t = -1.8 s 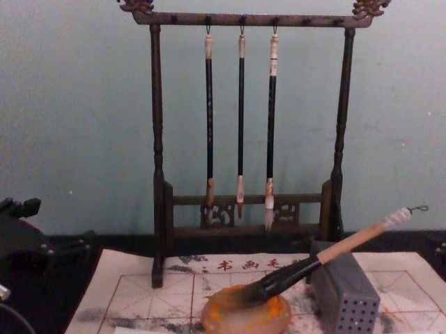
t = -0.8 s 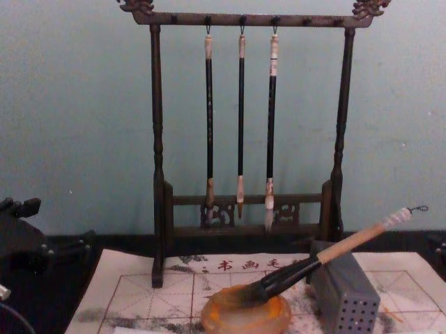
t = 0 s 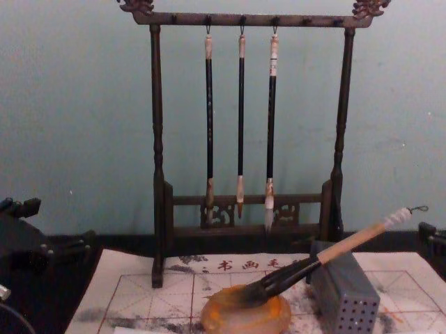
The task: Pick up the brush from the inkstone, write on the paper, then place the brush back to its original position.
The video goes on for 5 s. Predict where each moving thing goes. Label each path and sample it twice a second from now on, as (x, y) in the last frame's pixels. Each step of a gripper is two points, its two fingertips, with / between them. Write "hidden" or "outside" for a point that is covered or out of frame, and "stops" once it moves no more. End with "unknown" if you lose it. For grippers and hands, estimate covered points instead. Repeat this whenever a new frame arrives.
right gripper: (421, 230)/(432, 252) (403, 223)/(417, 247) (393, 218)/(408, 245) (383, 209)/(400, 241) (371, 205)/(392, 238) (365, 203)/(388, 237) (360, 202)/(385, 235) (355, 200)/(383, 234) (355, 200)/(383, 234) (358, 206)/(381, 232) (362, 212)/(379, 229)

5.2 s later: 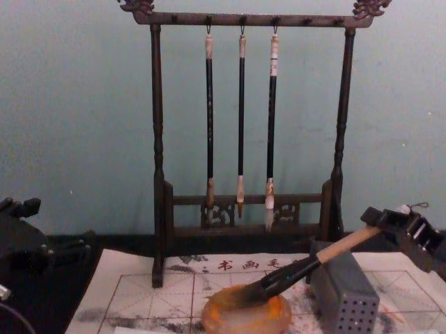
large calligraphy brush with wooden handle: (308, 264) (314, 250) (321, 236) (329, 228) (342, 242) (356, 256) (368, 271) (374, 287) (381, 304) (386, 316) (391, 318)
right gripper: (364, 215)/(378, 228) (372, 200)/(385, 214) (380, 185)/(392, 200) (389, 174)/(400, 189) (400, 175)/(410, 190) (411, 176)/(421, 191) (418, 182)/(428, 196) (411, 204)/(422, 215) (403, 226)/(416, 235) (398, 243)/(412, 250) (397, 254)/(411, 260)

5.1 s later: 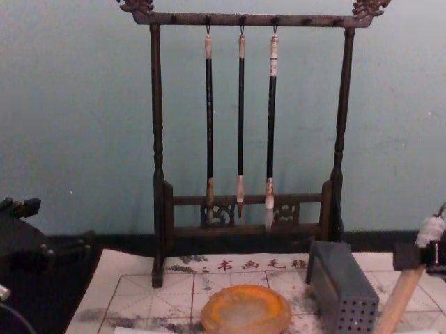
large calligraphy brush with wooden handle: (392, 319) (404, 323) (416, 326) (429, 329) (437, 328) (426, 306) (414, 291) (393, 277) (363, 262) (334, 252) (318, 253)
right gripper: (397, 256)/(411, 262) (412, 257)/(425, 263) outside outside outside outside outside (432, 189)/(441, 203) (413, 188)/(423, 202) (381, 186)/(392, 200) (365, 189)/(378, 204)

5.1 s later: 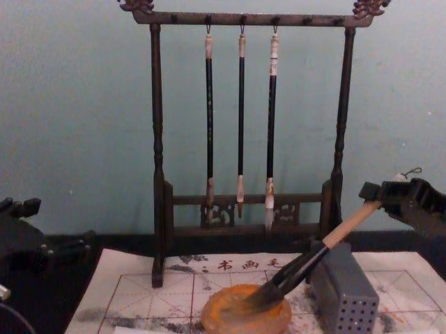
large calligraphy brush with wooden handle: (316, 253) (314, 256) (312, 259) (312, 261) (314, 263) stops
right gripper: (363, 190)/(376, 205) (362, 195)/(375, 210) (361, 200)/(374, 215) (362, 205)/(375, 219) (364, 206)/(378, 221) (362, 204)/(379, 223) (358, 200)/(382, 229) (355, 194)/(384, 230) (356, 189)/(387, 227) (370, 214)/(392, 241) (387, 247)/(399, 260)

